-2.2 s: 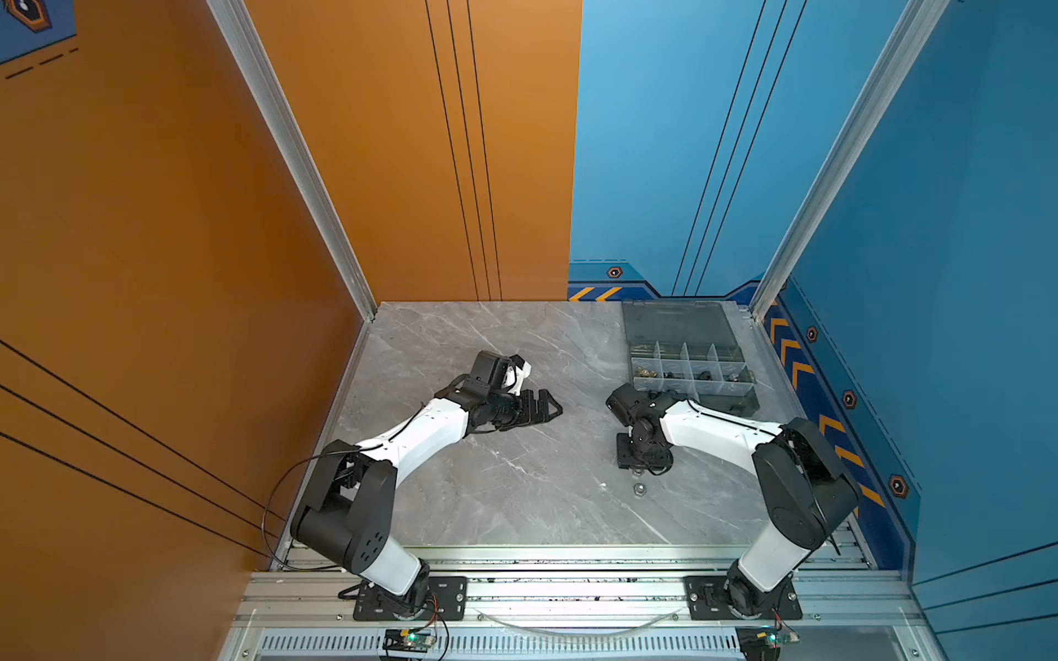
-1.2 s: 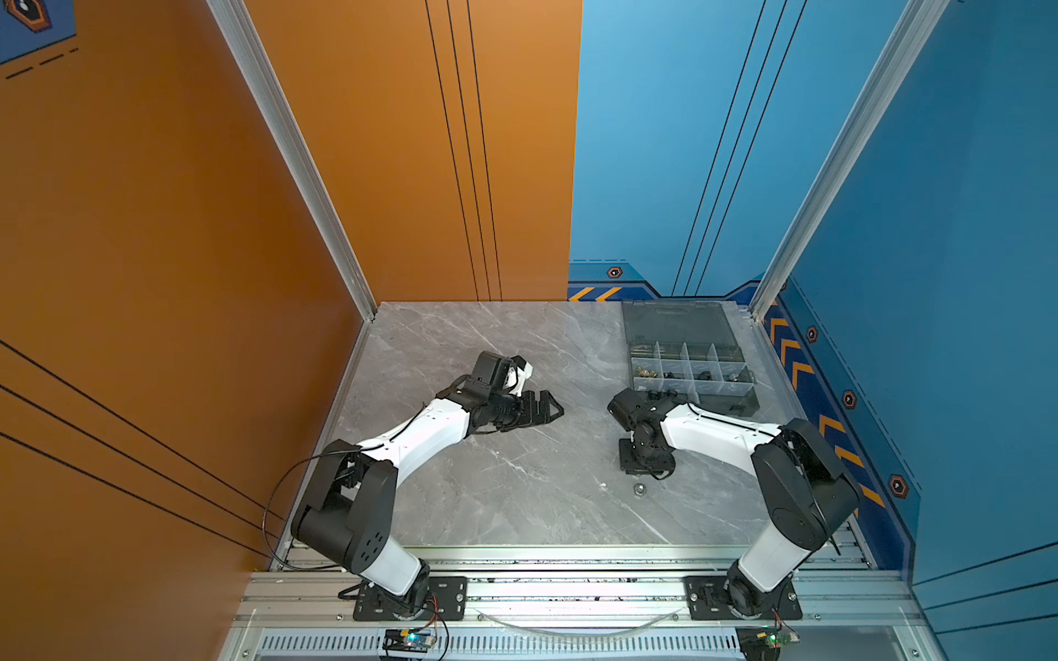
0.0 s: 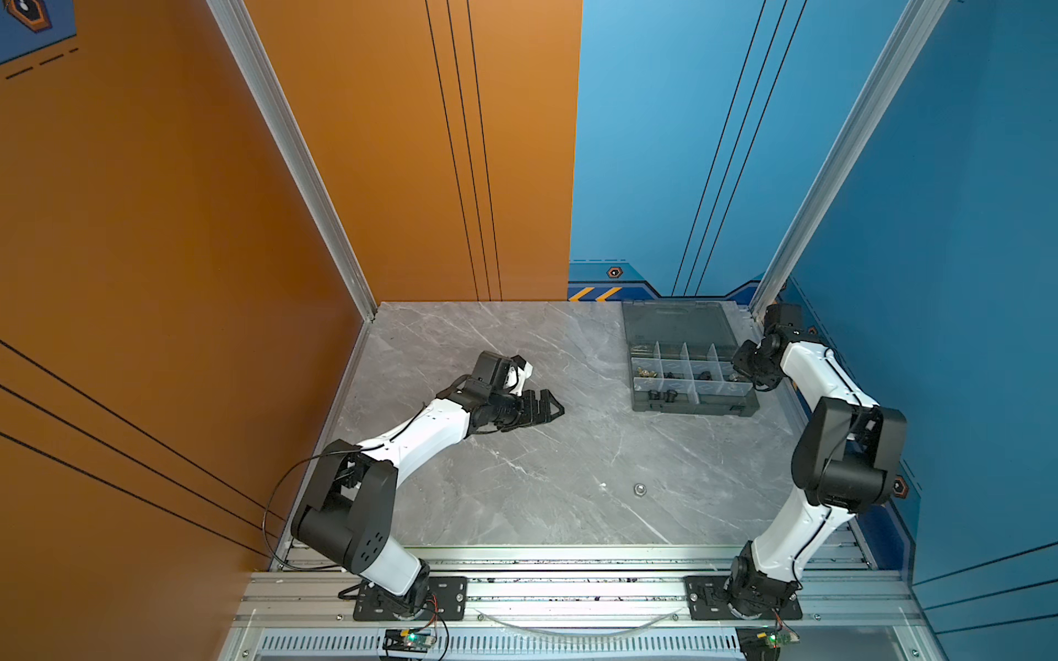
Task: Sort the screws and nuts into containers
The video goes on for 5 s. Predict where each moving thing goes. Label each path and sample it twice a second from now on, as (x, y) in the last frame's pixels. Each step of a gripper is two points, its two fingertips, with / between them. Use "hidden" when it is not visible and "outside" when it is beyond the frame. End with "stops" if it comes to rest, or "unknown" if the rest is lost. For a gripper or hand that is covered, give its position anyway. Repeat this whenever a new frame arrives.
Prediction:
robot's right gripper: (740, 369)/(747, 373) (734, 369)/(741, 373) (730, 361)/(745, 371) (686, 378)/(707, 387) (644, 462)/(672, 468) (623, 480)/(650, 485) (621, 482)/(647, 483) (625, 486)/(647, 486) stops

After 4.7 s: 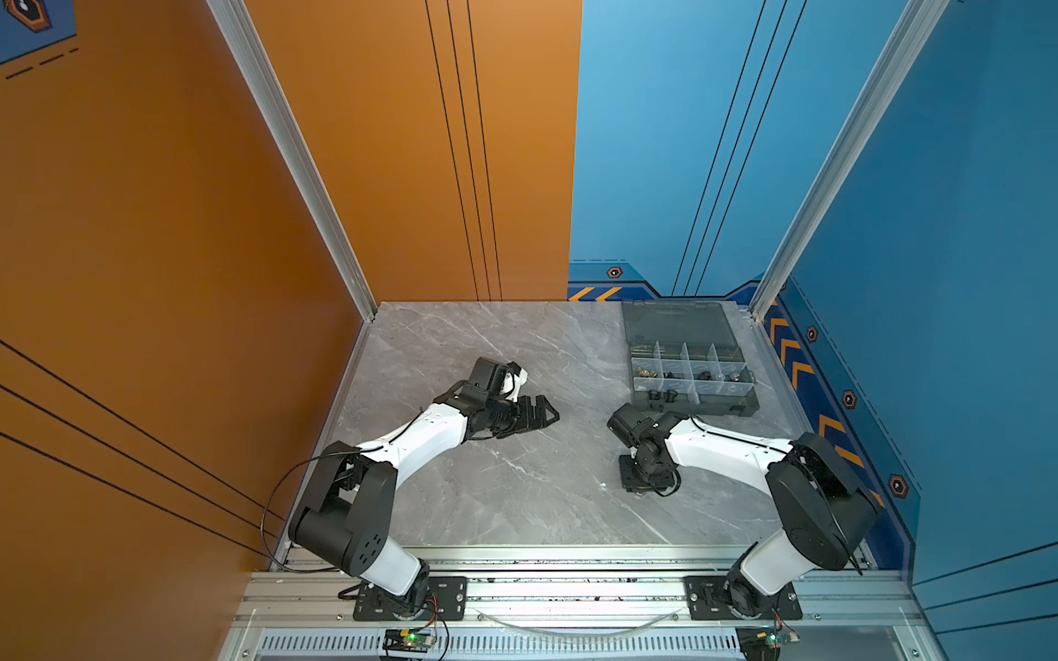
robot's left gripper: (527, 425)/(558, 417) (527, 426)/(559, 418) (527, 426)/(559, 418) (528, 424)/(559, 416) (528, 424)/(559, 416) (529, 422)/(560, 414) (527, 422)/(559, 414) (519, 407)/(552, 401) (496, 390)/(533, 388) (468, 391)/(509, 392) (432, 399)/(474, 397)
robot's right gripper: (630, 488)/(645, 488) (631, 491)/(646, 491) (637, 491)/(644, 491) (687, 393)/(694, 396) (742, 363)/(748, 367) (737, 365)/(742, 369) (730, 364)/(744, 373) (726, 350)/(747, 361) (715, 394)/(739, 400) (692, 396)/(718, 398) (689, 396)/(717, 398)

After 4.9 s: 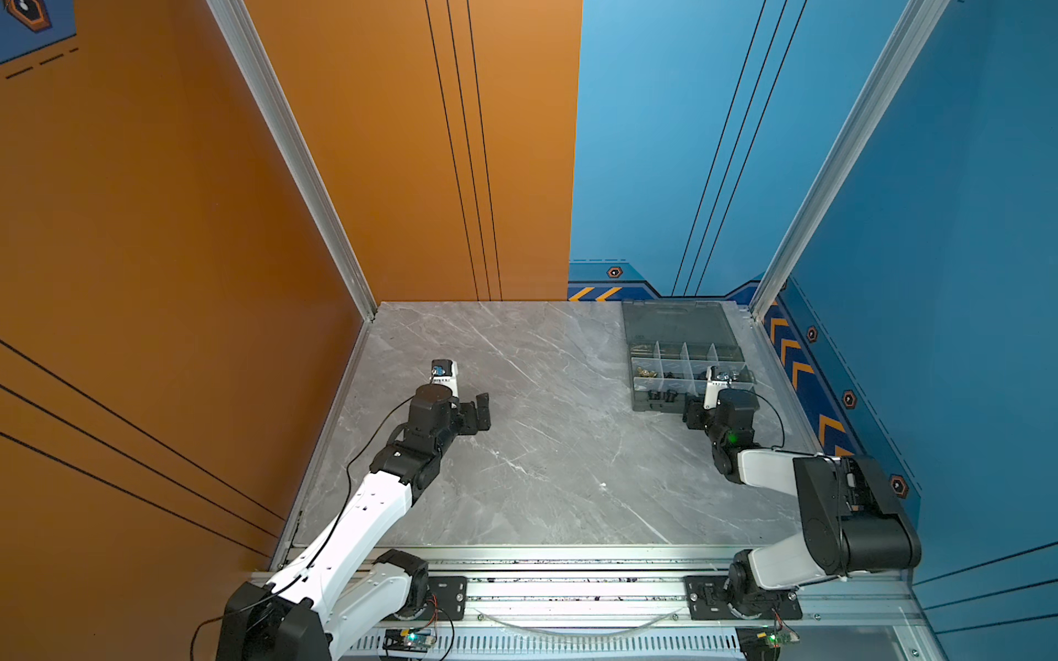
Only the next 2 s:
robot's left gripper: (444, 397)/(486, 396) (404, 411)/(446, 406) (412, 403)/(451, 401) stops

